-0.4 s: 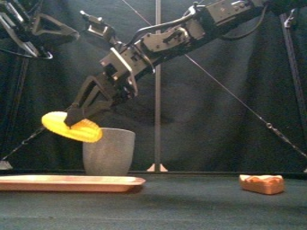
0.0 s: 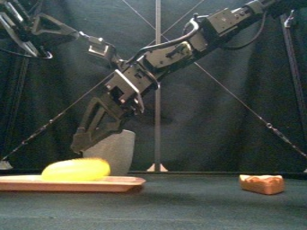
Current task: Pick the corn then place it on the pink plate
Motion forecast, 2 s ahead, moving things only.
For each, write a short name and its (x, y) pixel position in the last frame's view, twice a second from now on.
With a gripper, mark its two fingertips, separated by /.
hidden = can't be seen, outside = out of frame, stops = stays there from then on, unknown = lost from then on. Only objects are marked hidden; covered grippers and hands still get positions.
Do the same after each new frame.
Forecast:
right gripper: (74, 150)/(81, 154) (97, 97)/(102, 105) (160, 34)/(158, 44) (203, 24)/(198, 36) (246, 15)/(238, 28)

